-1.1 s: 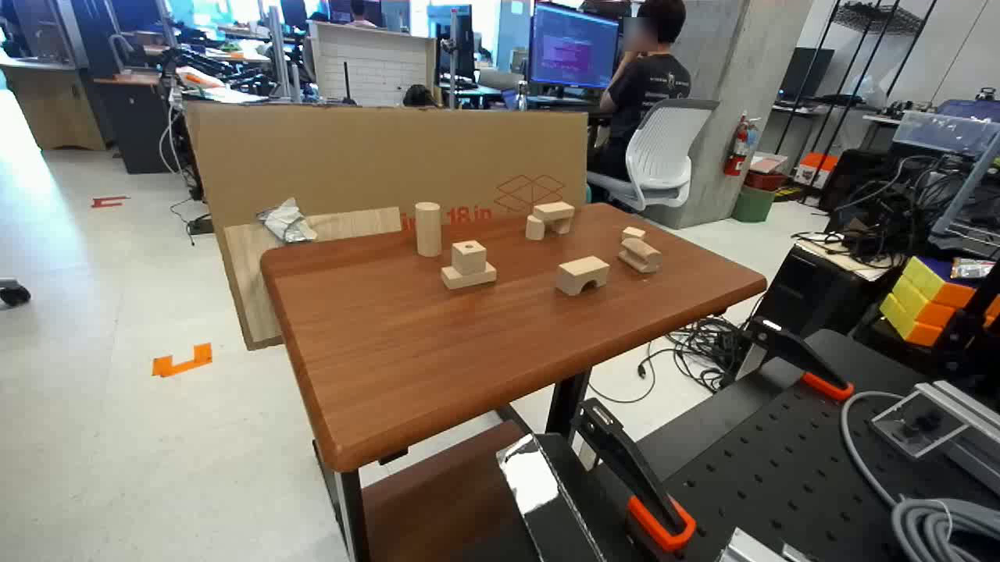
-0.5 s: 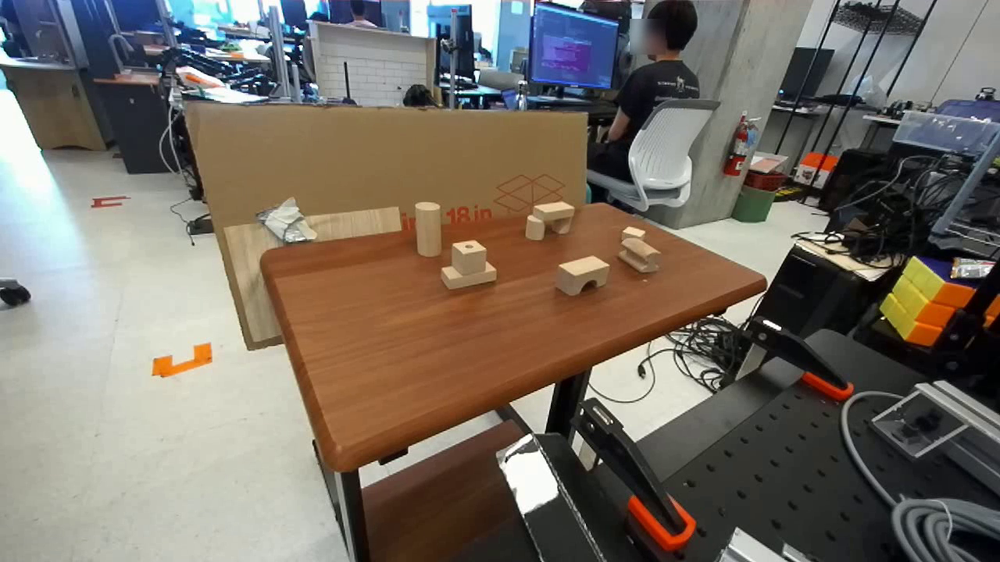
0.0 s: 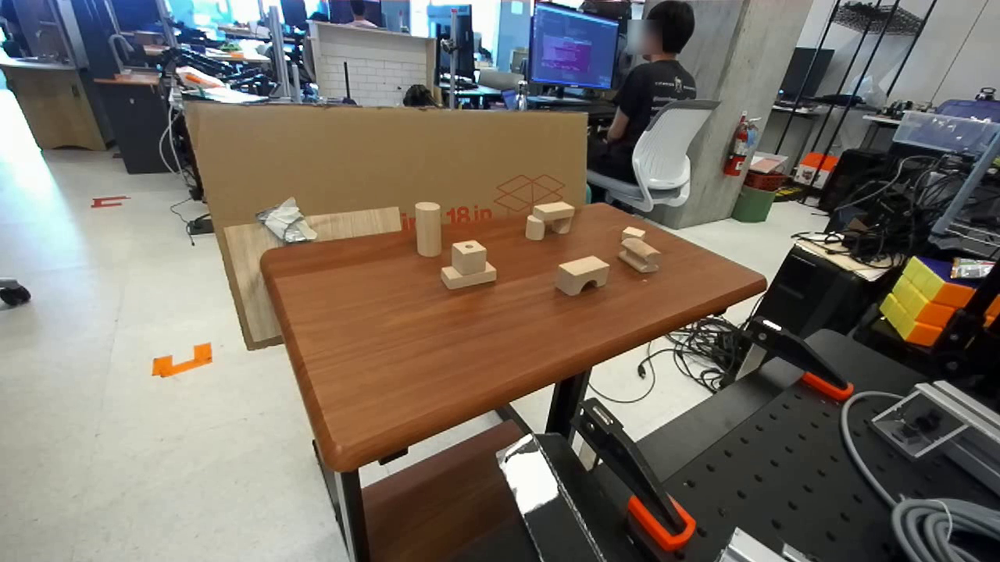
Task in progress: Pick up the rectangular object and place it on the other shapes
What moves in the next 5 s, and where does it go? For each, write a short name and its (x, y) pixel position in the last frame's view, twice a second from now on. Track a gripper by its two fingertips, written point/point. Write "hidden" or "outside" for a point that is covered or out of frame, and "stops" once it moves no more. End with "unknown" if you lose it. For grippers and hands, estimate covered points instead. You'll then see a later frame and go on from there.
flat rectangular wooden block: (553, 211) (553, 211) (553, 211) (553, 211) (553, 211) (553, 211) (553, 211) (553, 211) (549, 206) (538, 192) (526, 198)
gripper: outside (618, 53)/(562, 44) (588, 104)/(538, 102) (594, 131)/(547, 131) (588, 164)/(544, 166) (579, 191)/(536, 195) (573, 201)/(531, 207) (568, 207)/(534, 213) (564, 204)/(535, 209) (553, 189)/(523, 193) (544, 195)/(509, 200)

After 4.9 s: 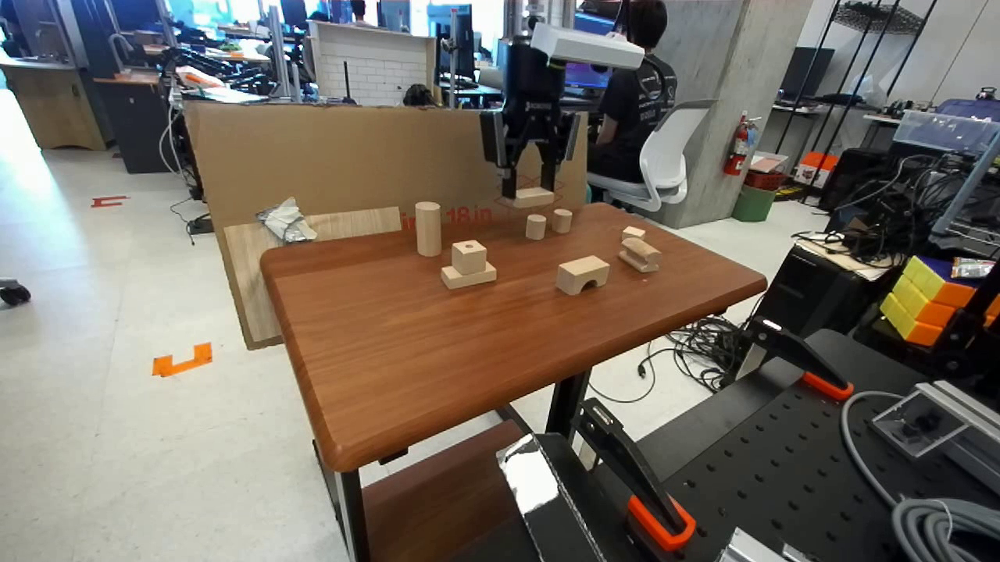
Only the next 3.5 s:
flat rectangular wooden block: (530, 198) (505, 199) (480, 209) (474, 222) (474, 231) (472, 237) stops
gripper: (546, 194)/(513, 199) (522, 194)/(483, 199) (500, 205)/(457, 209) (494, 218)/(450, 223) (497, 227)/(452, 233) (491, 230)/(446, 236) (501, 228)/(437, 240) (504, 200)/(439, 210)

